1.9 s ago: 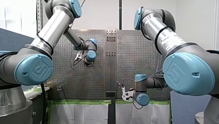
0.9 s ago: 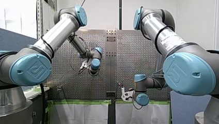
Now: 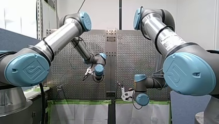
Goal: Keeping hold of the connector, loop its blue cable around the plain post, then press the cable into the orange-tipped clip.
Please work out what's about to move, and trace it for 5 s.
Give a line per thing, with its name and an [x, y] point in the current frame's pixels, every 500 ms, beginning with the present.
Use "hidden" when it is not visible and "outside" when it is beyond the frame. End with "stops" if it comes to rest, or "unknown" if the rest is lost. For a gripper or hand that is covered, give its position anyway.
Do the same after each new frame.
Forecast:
robot's left gripper: [99, 78] [102, 86] [108, 88] [111, 89] [113, 88] [112, 88] [113, 88] [111, 88] [111, 86] [112, 84] [111, 84]
robot's right gripper: [132, 92] [132, 92] [132, 92] [132, 92] [132, 92] [132, 92] [132, 92] [132, 91] [133, 90] [135, 89] [136, 88]

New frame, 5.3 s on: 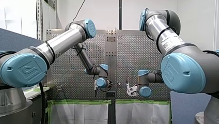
robot's left gripper: [110, 84] [110, 86] [108, 86] [108, 85] [107, 85] [107, 85] stops
robot's right gripper: [137, 88] [138, 88] [139, 87] [140, 87] [141, 88] [141, 86] stops

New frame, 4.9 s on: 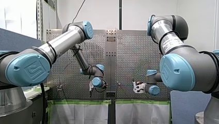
robot's left gripper: [105, 86] [103, 87] [103, 89] [103, 87] [102, 87] [102, 87] [102, 89] [104, 83] [104, 87] [104, 87] [110, 84]
robot's right gripper: [140, 85] [141, 86] [141, 88] [141, 87] [138, 87] [135, 88] [132, 88] [127, 89] [121, 90] [125, 89] [129, 90]

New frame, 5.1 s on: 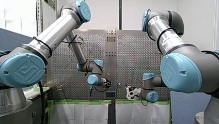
robot's left gripper: [110, 84] [111, 84] [111, 84] [111, 84] [111, 84] [111, 84] [112, 85] [111, 86] [108, 91] [105, 91] [99, 85]
robot's right gripper: [130, 90] [135, 90] [140, 90] [144, 90] [144, 90] [145, 90] [145, 90] stops

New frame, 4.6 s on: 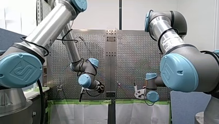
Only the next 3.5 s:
robot's left gripper: [104, 90] [98, 84] [97, 78] stops

